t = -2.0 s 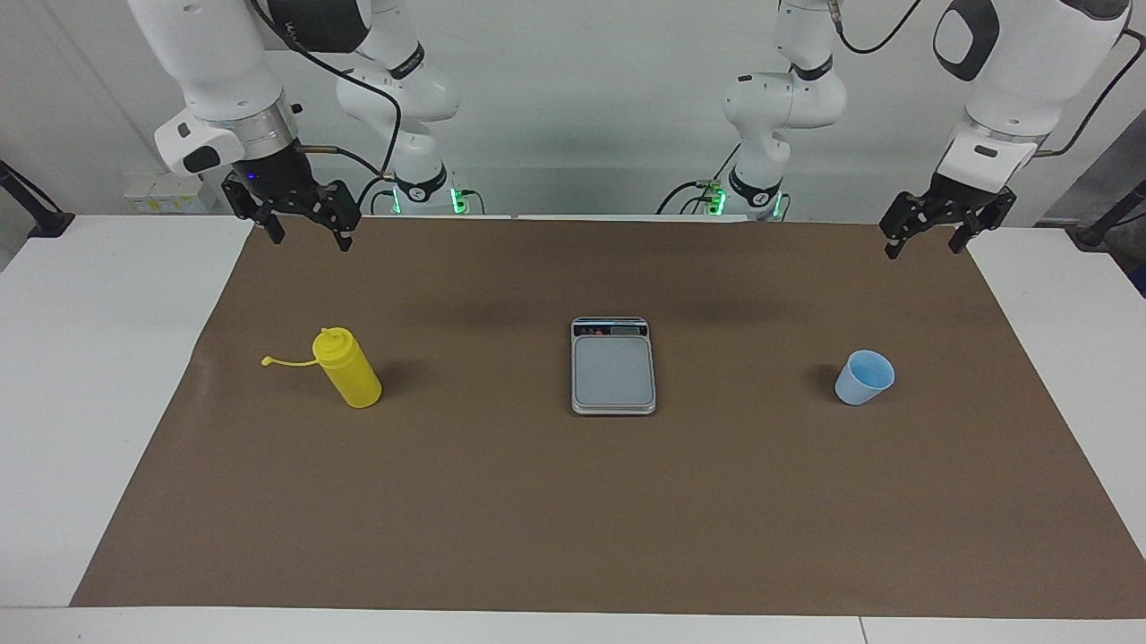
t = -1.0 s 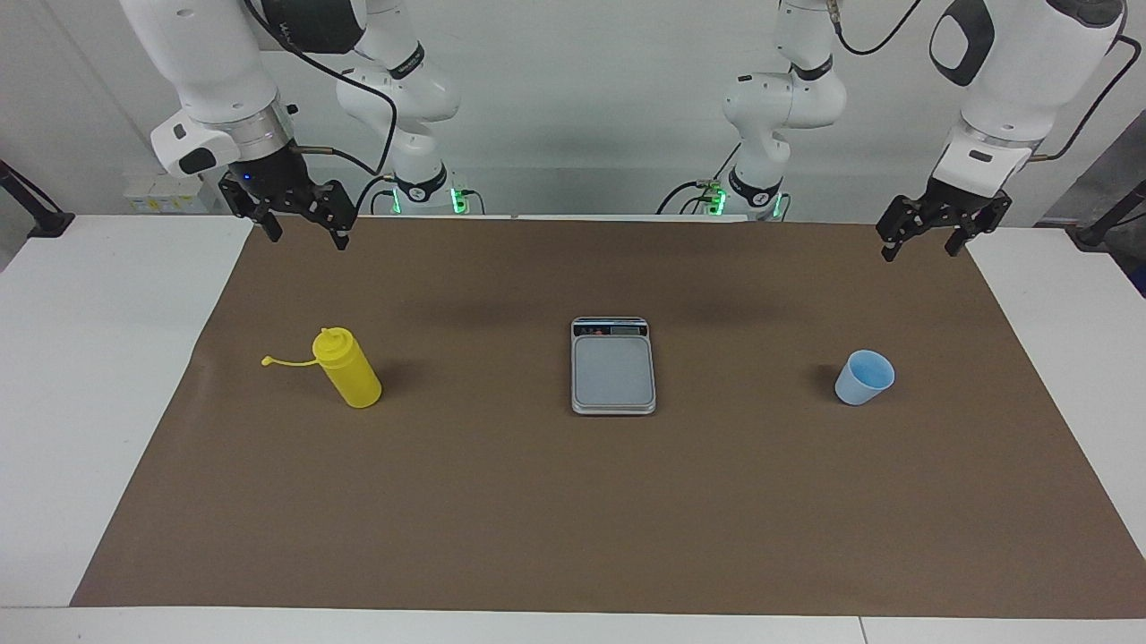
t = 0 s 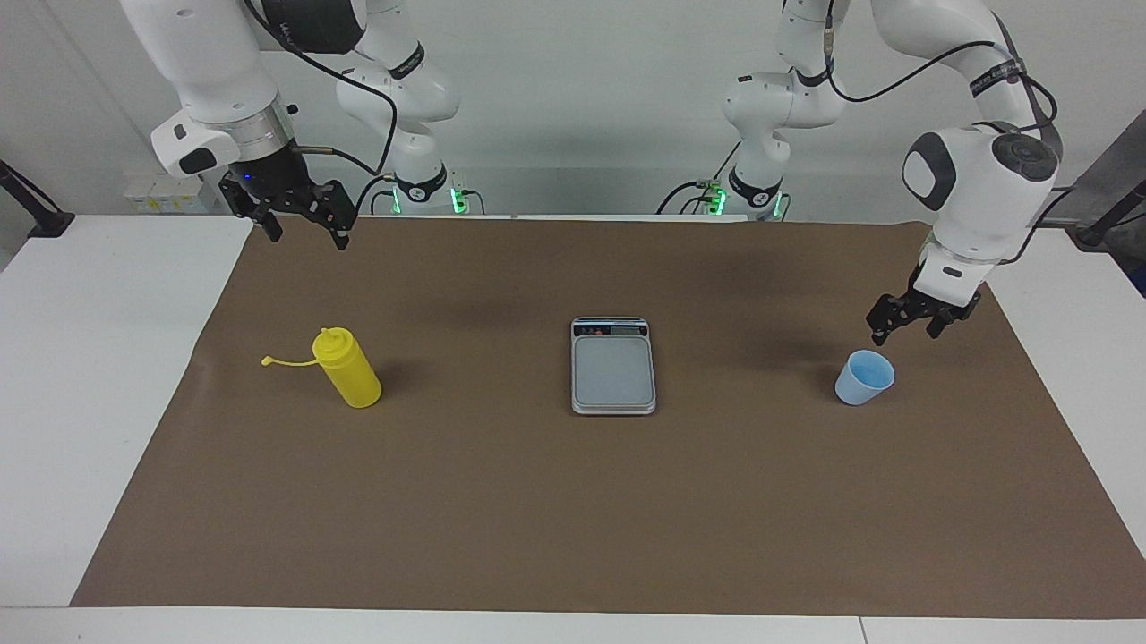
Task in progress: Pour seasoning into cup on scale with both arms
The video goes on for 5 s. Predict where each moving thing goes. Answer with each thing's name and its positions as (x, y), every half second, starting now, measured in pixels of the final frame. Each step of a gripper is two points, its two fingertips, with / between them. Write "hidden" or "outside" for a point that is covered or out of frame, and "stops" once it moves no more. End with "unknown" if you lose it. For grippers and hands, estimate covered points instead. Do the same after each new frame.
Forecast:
blue plastic cup: (863, 377) (863, 377) (863, 377) (863, 377) (863, 377) (861, 377) (856, 373) (845, 371) (814, 374) (758, 364) (712, 359)
robot's left gripper: (878, 339)/(928, 331) (879, 351)/(926, 342) (862, 359)/(906, 350) (859, 360)/(903, 352) (857, 361)/(893, 354) (854, 368)/(876, 363) (860, 369)/(868, 367) (854, 370)/(856, 369) (820, 371)/(821, 371) (764, 358)/(766, 357) (717, 352)/(718, 351)

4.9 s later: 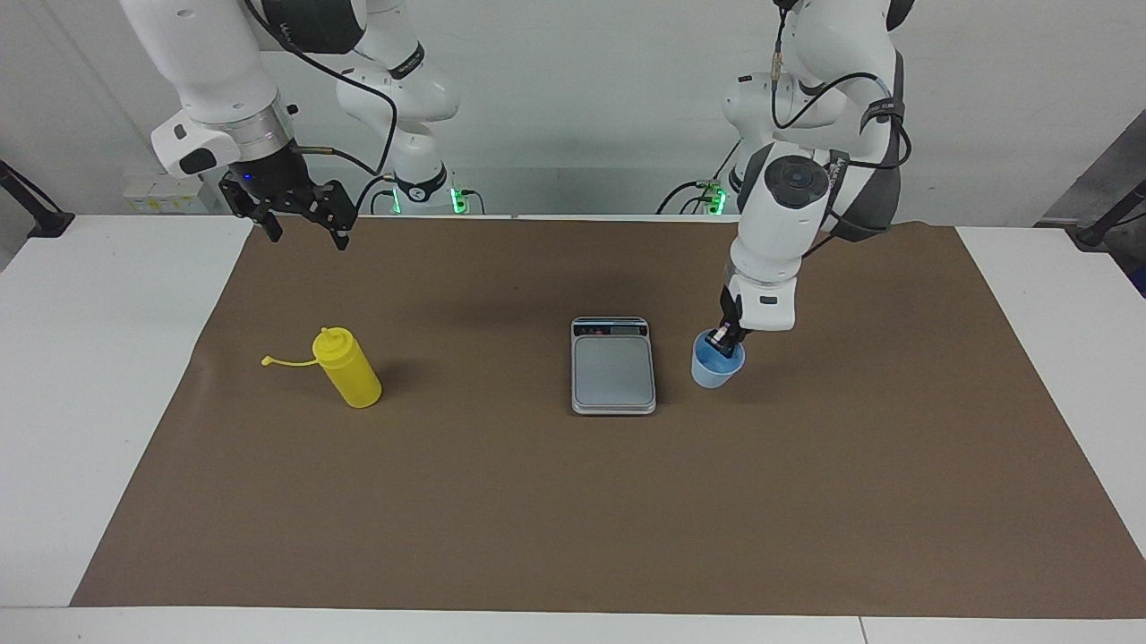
blue plastic cup: (716, 360) (692, 358) (649, 353) (630, 359) stops
robot's left gripper: (726, 353)/(727, 352) (679, 349)/(680, 348) (653, 343)/(654, 342) (638, 352)/(639, 350) (634, 355)/(638, 350) (631, 358)/(645, 343) (652, 353)/(667, 335) (729, 334)/(748, 316) (853, 318)/(878, 304) (909, 315)/(941, 306) (882, 320)/(917, 312)
robot's right gripper: (278, 236)/(341, 244) (278, 236)/(341, 244) (278, 236)/(341, 244) (278, 236)/(341, 244) (272, 237)/(334, 246) (280, 240)/(342, 247) (270, 268)/(332, 257) (265, 305)/(321, 278) (266, 329)/(314, 294) (278, 356)/(321, 318) (290, 377)/(331, 338)

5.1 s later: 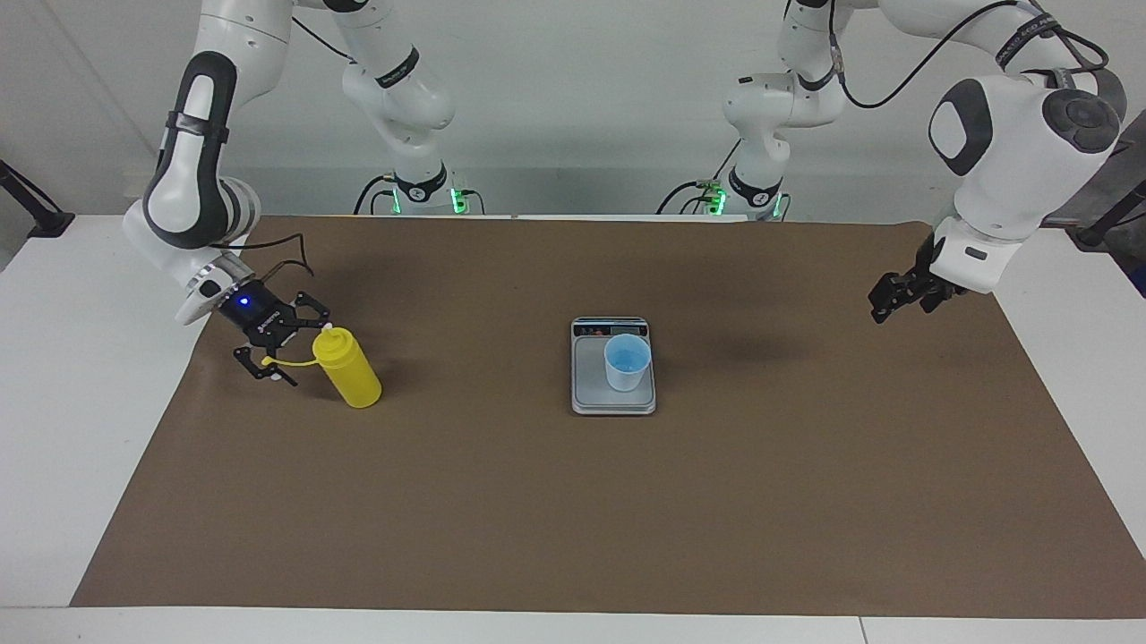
yellow squeeze bottle: (347, 367) (349, 367) (352, 367) (353, 368) (366, 368) (417, 367) (485, 360) (504, 357) (505, 354) (511, 357) (528, 367)
robot's left gripper: (879, 317)/(921, 308) (875, 311)/(928, 301) (886, 270)/(941, 260) stops
robot's right gripper: (298, 383)/(337, 344) (334, 392)/(367, 351) (350, 394)/(382, 352) (356, 391)/(378, 363) (360, 393)/(379, 370) (416, 390)/(433, 368) (483, 385)/(498, 364) (499, 379)/(510, 360) (499, 377)/(504, 358) (504, 376)/(508, 357) (531, 392)/(531, 375)

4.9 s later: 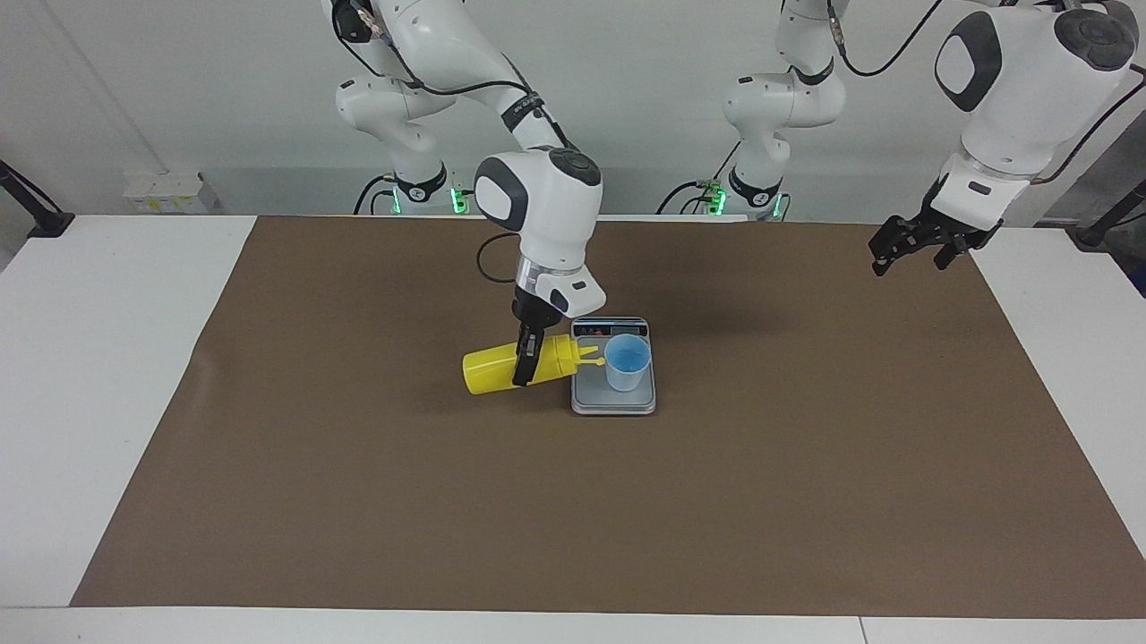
yellow squeeze bottle: (525, 365) (545, 375) (557, 370) (562, 363) (563, 355) (560, 349) (559, 346) (550, 337) (522, 335) (490, 336) (435, 343)
robot's right gripper: (527, 390)/(528, 372) (540, 396)/(538, 380) (557, 389)/(550, 376) (563, 383)/(554, 373) (565, 373)/(554, 366) (562, 365)/(550, 361) (560, 362)/(550, 359) (543, 354)/(542, 350) (515, 349)/(525, 340) (474, 360)/(490, 346) (403, 375)/(422, 354)

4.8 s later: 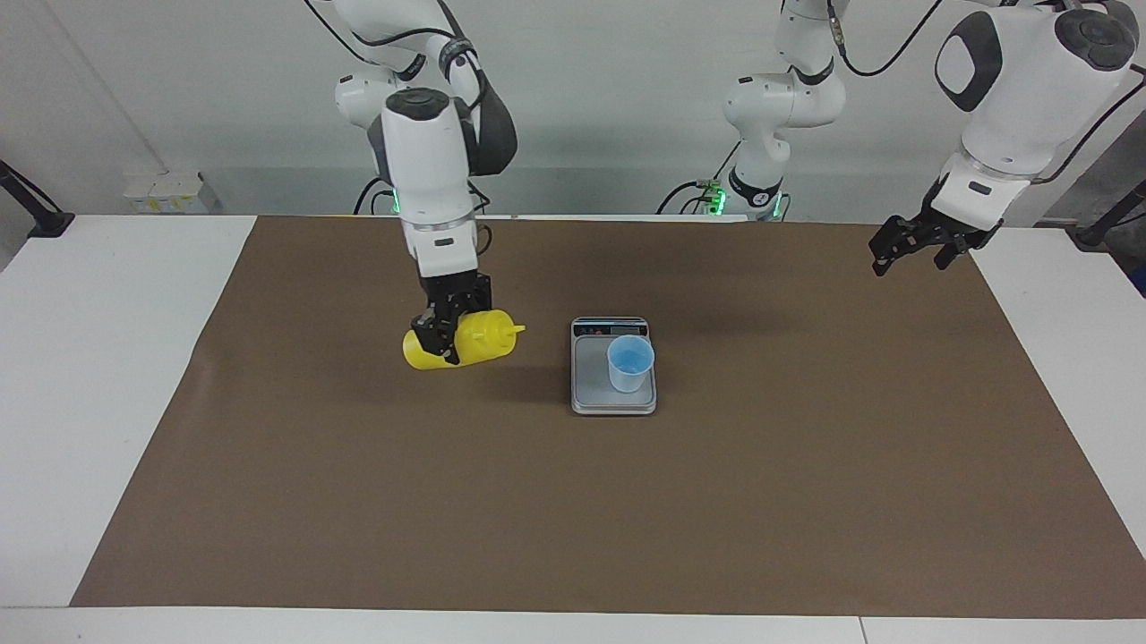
yellow squeeze bottle: (462, 340) (379, 350) (347, 358) (340, 363) stops
robot's right gripper: (426, 370)/(445, 351) (362, 378)/(382, 357) (355, 382)/(374, 362) (344, 385)/(362, 366) (327, 391)/(361, 351) (305, 381)/(338, 343) (263, 367)/(297, 328) (225, 345)/(270, 308) (251, 299)/(303, 270) (263, 264)/(326, 254) (264, 258)/(332, 262)

